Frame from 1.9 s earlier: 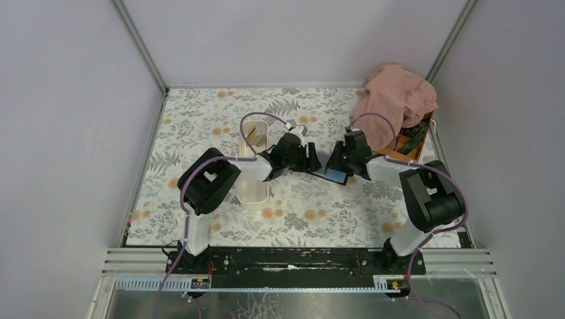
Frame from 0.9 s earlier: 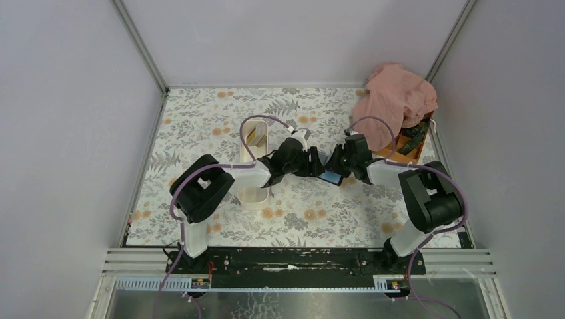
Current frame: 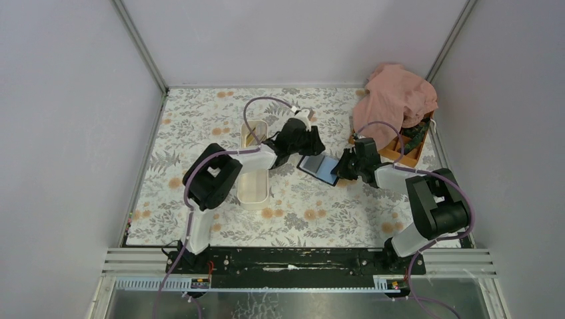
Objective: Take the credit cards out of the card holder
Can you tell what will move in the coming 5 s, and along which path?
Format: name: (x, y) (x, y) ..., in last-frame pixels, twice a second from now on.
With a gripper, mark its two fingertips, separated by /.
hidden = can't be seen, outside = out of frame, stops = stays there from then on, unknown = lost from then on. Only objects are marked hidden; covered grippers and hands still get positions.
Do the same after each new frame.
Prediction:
black card holder with blue sleeves: (320, 168) (322, 172) (324, 175) (325, 177) (326, 179) (330, 179) stops
black credit card: (313, 164) (314, 169) (315, 175) (316, 178) (316, 180) (320, 179) stops
robot's left gripper: (316, 145)/(325, 146) (324, 141)/(331, 142) (317, 157)/(323, 158) (312, 164)/(319, 166) (308, 179)/(308, 179) (313, 179)/(313, 179) stops
robot's right gripper: (332, 171)/(333, 171) (332, 171)/(333, 172) (330, 173)/(331, 173) (327, 175)/(329, 175) (323, 177)/(327, 178) (324, 177)/(328, 178) (321, 178)/(325, 179) (325, 177)/(329, 178) (330, 179)/(335, 181) (328, 180)/(332, 182) (324, 181)/(327, 183)

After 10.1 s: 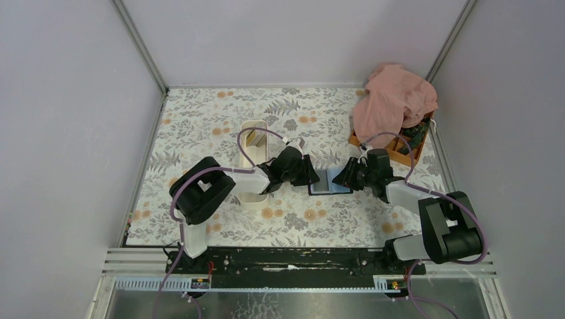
black card holder with blue sleeves: (330, 182) (330, 182) (331, 182) (332, 181) (333, 181) (335, 182) (337, 183) (341, 183) (344, 183) stops
black credit card: (320, 181) (322, 180) (323, 180) (324, 180) (326, 179) (328, 178) (330, 180) (334, 181) (336, 182) stops
robot's left gripper: (312, 180)/(320, 179) (314, 180)/(322, 179) (316, 180)/(323, 179) (318, 178)/(326, 177) (320, 177)/(328, 175) (325, 174)/(332, 172) (328, 173)/(335, 172) (331, 173)/(338, 172) (337, 173)/(344, 172) (339, 174)/(346, 174) (343, 172)/(350, 172)
robot's right gripper: (333, 180)/(338, 181) (333, 181)/(337, 183) (332, 181)/(337, 183) (332, 182)/(336, 183) (332, 182)/(336, 183) (329, 180)/(338, 183) (330, 178)/(341, 182) (334, 177)/(347, 181) (339, 181)/(353, 184) (341, 179)/(356, 182) (344, 179)/(359, 181)

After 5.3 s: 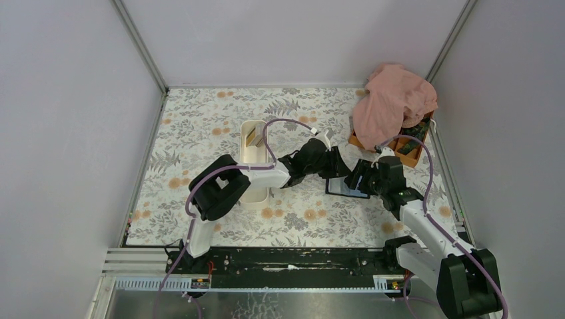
robot's left gripper: (344, 173)/(352, 172) (346, 173)/(353, 172) (346, 173)/(353, 172) (346, 173)/(353, 173) (339, 176)/(349, 175) (335, 179)/(349, 177) (330, 180)/(345, 178) (323, 171)/(337, 169) (319, 172)/(332, 170) (327, 174)/(340, 172) (329, 188)/(342, 184)
robot's right gripper: (345, 179)/(360, 182) (345, 180)/(360, 183) (348, 180)/(362, 183) (351, 179)/(363, 182) (351, 182)/(358, 184) (353, 180)/(358, 183) (359, 177)/(368, 182) (370, 173)/(376, 177) (369, 174)/(370, 175) (361, 179)/(362, 180) (360, 180)/(362, 181)

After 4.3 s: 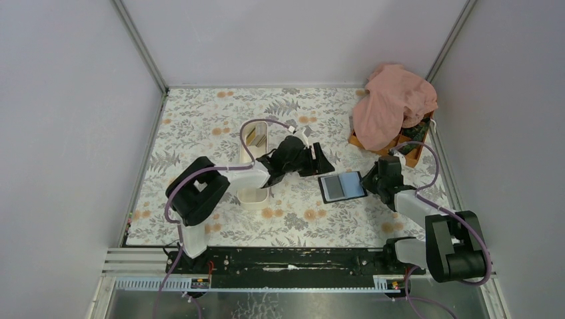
black credit card: (334, 187) (334, 188) (334, 189) (334, 189) (334, 188) (335, 187) (336, 187) (339, 187) (346, 186) stops
robot's left gripper: (322, 171)/(335, 169) (327, 186)/(340, 182) (328, 187)/(342, 182) (324, 188)/(338, 183) (325, 188)/(339, 183) (328, 187)/(343, 182) (329, 186)/(344, 182) (331, 186)/(347, 182) (337, 188)/(352, 183) (336, 188)/(351, 183) (334, 181)/(348, 178)

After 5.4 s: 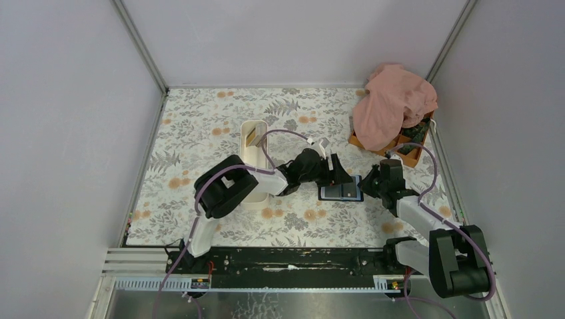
black credit card: (349, 187) (348, 186) (350, 187) (352, 187) (352, 188) (351, 189) (350, 189) (346, 189) (336, 189) (333, 187) (330, 173)
robot's left gripper: (339, 181)/(352, 179) (341, 182)/(355, 180) (344, 183)/(352, 181) (348, 184)/(349, 184) (344, 186)/(346, 185) (343, 187)/(346, 186) (343, 187)/(343, 187) (338, 187)/(338, 187) (331, 186)/(331, 186) (327, 187)/(327, 187) (323, 172)/(323, 172)
robot's right gripper: (359, 183)/(359, 183) (357, 183)/(357, 183) (358, 182)/(358, 182) (357, 181)/(357, 181) (357, 182)/(357, 182) (356, 181)/(356, 181) (356, 181)/(356, 181) (356, 181)/(356, 181) (356, 181)/(356, 181) (355, 183)/(356, 183) (336, 179)/(343, 177)

